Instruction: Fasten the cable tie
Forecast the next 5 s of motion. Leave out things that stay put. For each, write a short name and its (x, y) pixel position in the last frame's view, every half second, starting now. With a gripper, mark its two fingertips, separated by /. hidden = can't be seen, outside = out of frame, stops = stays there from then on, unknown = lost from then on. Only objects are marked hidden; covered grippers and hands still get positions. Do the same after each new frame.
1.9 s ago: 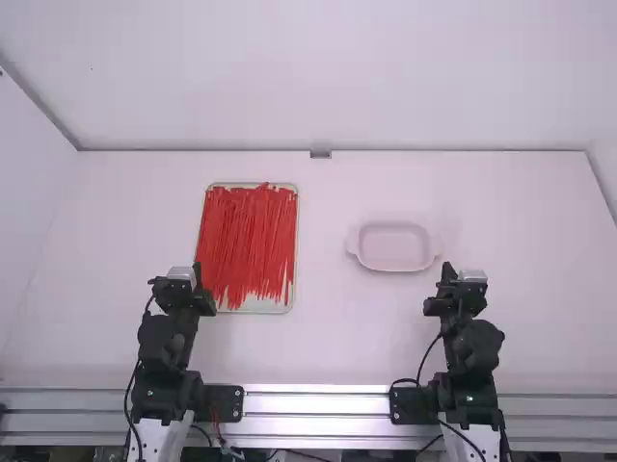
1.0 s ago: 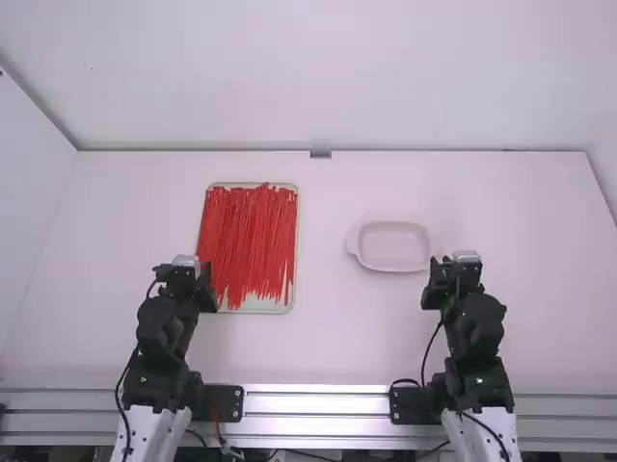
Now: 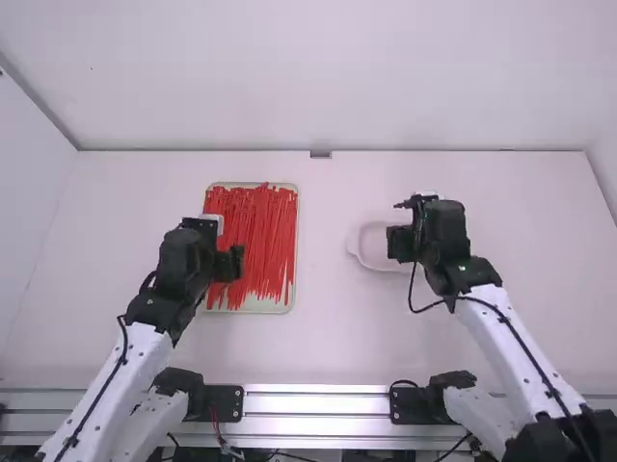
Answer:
robot's left gripper: (211, 244)/(244, 246) (214, 226)/(254, 229) (214, 226)/(255, 229) (222, 205)/(262, 208) (240, 187)/(276, 188) (249, 187)/(281, 185) (258, 193)/(277, 191) (262, 191)/(274, 190) (263, 185)/(275, 183) (262, 191)/(274, 190) (262, 190)/(274, 188)
robot's right gripper: (390, 230)/(423, 226) (380, 223)/(419, 219) (378, 227)/(417, 223) (365, 227)/(404, 220) stops

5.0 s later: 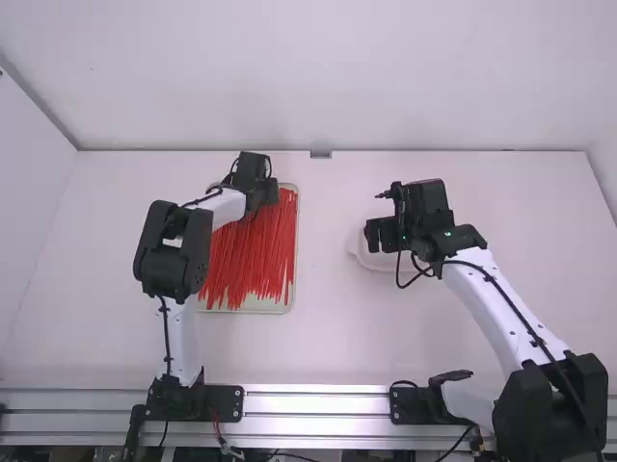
red cable tie: (259, 238) (259, 238) (259, 238) (260, 238) (263, 229) (260, 232) (242, 263) (257, 259) (281, 244) (295, 240) (308, 234)
robot's left gripper: (262, 190)/(274, 188) (264, 194)/(273, 193) (264, 196)/(269, 195) (266, 195)/(267, 195) (263, 193)/(264, 193) (247, 159)/(248, 159) (217, 206)/(218, 205) (235, 202)/(236, 202) (259, 184)/(260, 184) (274, 169)/(275, 169) (285, 168)/(286, 168)
robot's right gripper: (366, 231)/(404, 224) (366, 230)/(404, 224) (366, 230)/(404, 224) (366, 230)/(404, 224) (366, 230)/(404, 224) (366, 229)/(404, 222) (355, 228)/(391, 219) (334, 228)/(362, 209) (299, 239)/(322, 210) (293, 235)/(310, 213) (298, 227)/(301, 223)

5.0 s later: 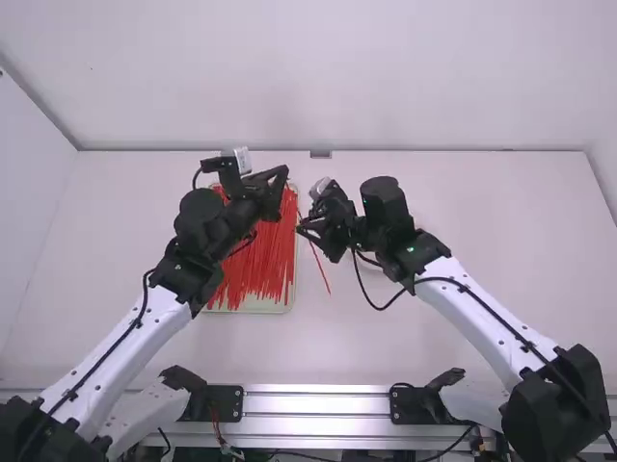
red cable tie: (308, 234) (310, 229) (335, 205) (341, 194) (335, 186) (308, 195) (309, 195) (309, 197) (311, 204) (308, 186) (305, 196)
robot's left gripper: (285, 168)/(286, 168) (277, 163)/(293, 164) (267, 156)/(296, 167) (294, 139)/(322, 168) (299, 125)/(318, 179) (303, 126)/(308, 175) (306, 151)/(306, 165) (307, 157)/(307, 159) (308, 152)/(308, 152) (298, 132)/(298, 132) (295, 141)/(295, 141)
robot's right gripper: (298, 227)/(301, 223) (301, 224)/(301, 224) (328, 198)/(328, 198) (332, 191)/(332, 191) (326, 183)/(326, 183) (300, 193)/(300, 193) (300, 192)/(300, 192) (300, 192)/(300, 192) (298, 207)/(303, 179) (316, 232)/(320, 182) (331, 236)/(334, 184)

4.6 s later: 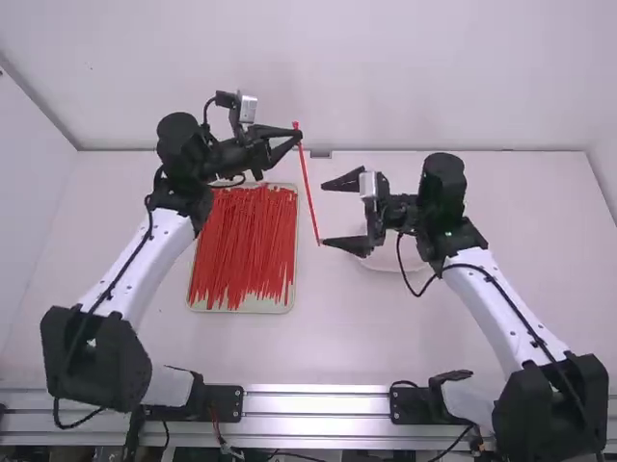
red cable tie: (308, 183) (304, 199) (301, 215) (301, 221) (307, 227) (309, 226) (309, 224) (308, 221) (306, 218) (304, 214) (306, 203)
robot's left gripper: (300, 133)/(300, 133) (290, 143)/(290, 143) (294, 157)/(294, 157) (295, 160)/(295, 160) (309, 167)/(309, 167) (306, 164)/(306, 164) (306, 163)/(306, 163) (306, 162)/(306, 162) (307, 167)/(307, 167) stops
robot's right gripper: (322, 239)/(323, 187) (332, 238)/(332, 184) (328, 254)/(324, 210) (309, 266)/(307, 253) (308, 263)/(308, 256) (310, 259)/(309, 257) (312, 255)/(312, 255) (312, 253)/(312, 253) (311, 240)/(311, 240) (301, 238)/(301, 238) (302, 216)/(302, 216)

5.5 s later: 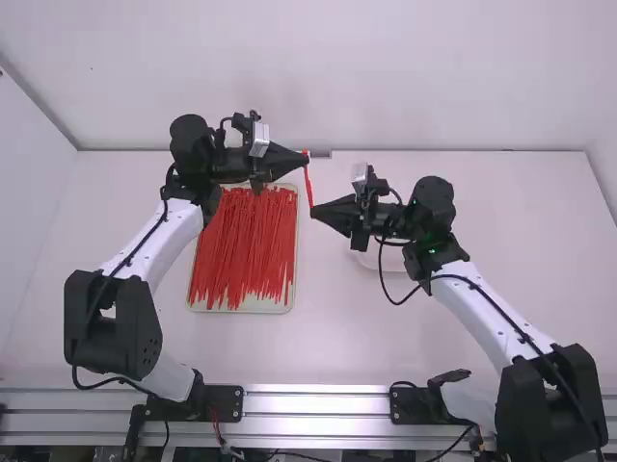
robot's left gripper: (308, 159)/(308, 159) (306, 168)/(306, 168) (312, 169)/(312, 169) (311, 176)/(311, 176) (312, 170)/(312, 170) (312, 170)/(312, 170) (311, 170)/(311, 170) (311, 170)/(311, 170) (310, 176)/(310, 176) stops
robot's right gripper: (311, 211)/(311, 211) (313, 217)/(313, 217) (309, 210)/(309, 210) (310, 207)/(310, 207) (302, 210)/(302, 210) (304, 208)/(304, 208) (304, 207)/(304, 207) (304, 203)/(304, 203) (307, 199)/(307, 199) (311, 196)/(311, 196) (312, 192)/(312, 192)

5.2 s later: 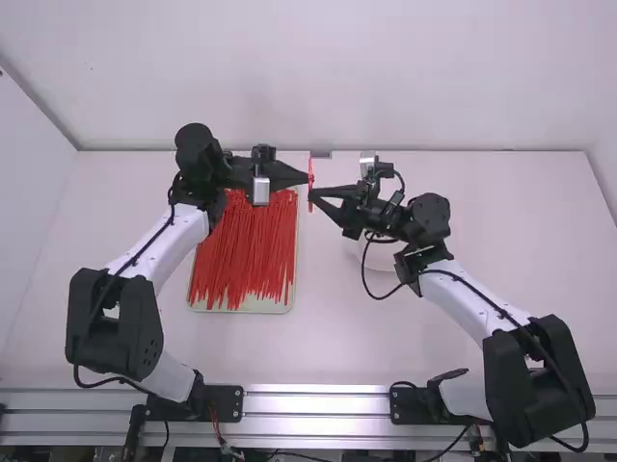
red cable tie: (310, 186) (316, 193) (321, 201) (323, 205) (323, 207) (323, 214) (323, 224) (324, 223) (325, 215) (322, 205) (319, 198)
robot's left gripper: (314, 179)/(314, 179) (314, 187)/(314, 187) (324, 195)/(324, 195) (328, 199)/(328, 199) (328, 200)/(328, 200) (328, 206)/(328, 206) (324, 239)/(324, 239) (319, 261)/(319, 261) (320, 252)/(320, 252) (320, 242)/(320, 242) (316, 237)/(316, 237)
robot's right gripper: (312, 192)/(312, 192) (323, 187)/(324, 184) (325, 189)/(327, 182) (326, 186)/(326, 185) (325, 186)/(325, 186) (327, 188)/(327, 188) (331, 189)/(331, 189) (334, 190)/(334, 190) (344, 187)/(350, 176) (333, 218)/(337, 193) (311, 232)/(313, 201)

